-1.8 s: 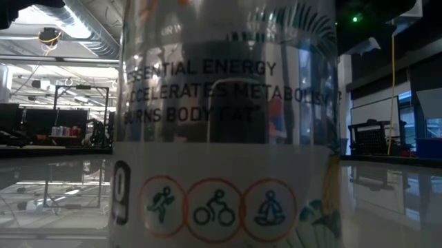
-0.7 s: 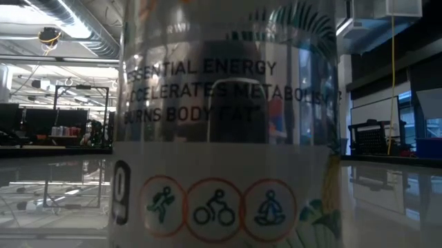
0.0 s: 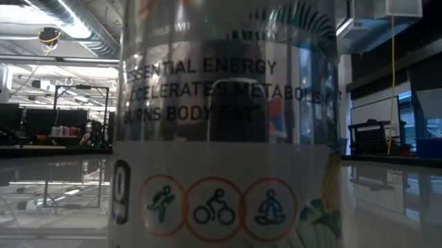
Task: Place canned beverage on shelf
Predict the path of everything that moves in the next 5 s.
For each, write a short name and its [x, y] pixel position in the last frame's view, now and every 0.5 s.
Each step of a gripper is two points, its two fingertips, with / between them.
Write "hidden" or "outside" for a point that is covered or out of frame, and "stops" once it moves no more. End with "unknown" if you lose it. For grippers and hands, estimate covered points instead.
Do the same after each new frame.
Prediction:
robot's left gripper: outside outside [244, 3]/outside [243, 0]/outside outside outside outside outside outside stops
robot's right gripper: outside outside outside outside outside outside/[249, 5] [237, 21]/[237, 31] [230, 32]/[230, 40] [227, 38]/[227, 46] [226, 38]/[226, 49] [234, 12]/[236, 25]

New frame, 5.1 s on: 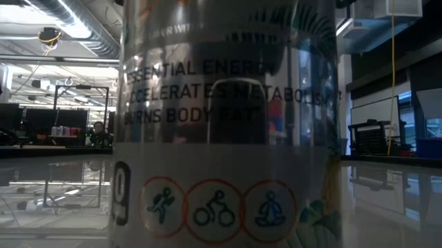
tall white and silver energy drink can: [228, 121] [228, 121] [228, 121] [228, 121] [228, 121] [228, 121] [222, 120] [211, 115] [208, 112] [206, 112] hidden
robot's left gripper: outside outside [147, 3]/outside [109, 25]/outside [59, 69]/outside [100, 141]/[49, 59] [149, 120]/[120, 36] [147, 134]/[118, 39] [149, 126]/[107, 18] [158, 114]/outside outside
robot's right gripper: [237, 1]/[238, 16] outside outside outside outside outside/[263, 94] outside/[195, 85] outside/[187, 85] outside/[179, 82] [143, 14]/[168, 74] outside

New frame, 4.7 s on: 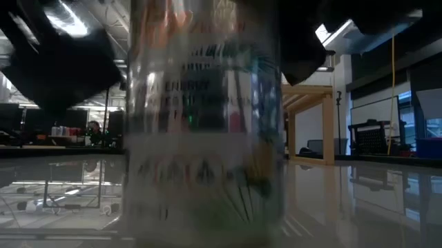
tall white and silver energy drink can: [204, 110] hidden hidden [256, 16] [249, 34] [245, 45] [245, 44] [243, 45] [241, 48] stops
robot's left gripper: [105, 95]/outside outside outside outside outside outside outside outside outside outside outside
robot's right gripper: outside/[166, 59] outside outside [247, 15]/[250, 26] [240, 41]/[243, 49] [238, 47]/[240, 55] [239, 45]/[240, 54] [235, 46]/[236, 54] [232, 47]/[234, 57] [234, 39]/[237, 50] outside/[241, 9]

